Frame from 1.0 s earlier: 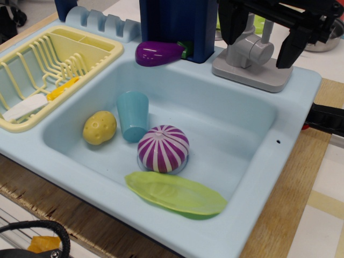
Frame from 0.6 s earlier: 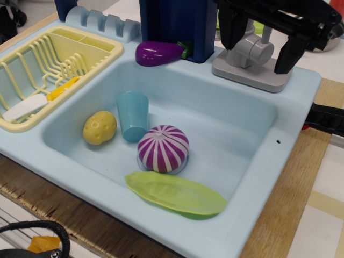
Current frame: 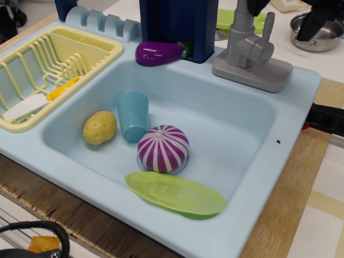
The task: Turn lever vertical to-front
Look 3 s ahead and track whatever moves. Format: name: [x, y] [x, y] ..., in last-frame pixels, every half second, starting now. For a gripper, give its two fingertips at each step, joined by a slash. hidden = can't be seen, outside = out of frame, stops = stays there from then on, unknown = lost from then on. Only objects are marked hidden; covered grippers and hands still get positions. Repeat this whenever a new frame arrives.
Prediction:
gray faucet lever: [263, 42] [263, 42] [263, 42] [261, 46] [259, 49] [257, 52] [253, 57]
black robot gripper: [254, 16]/[302, 40] [260, 23]/[291, 38] [259, 31]/[274, 37] [249, 41]/[264, 48] [243, 51]/[259, 55] [237, 63]/[251, 66] [199, 149]/[208, 153]

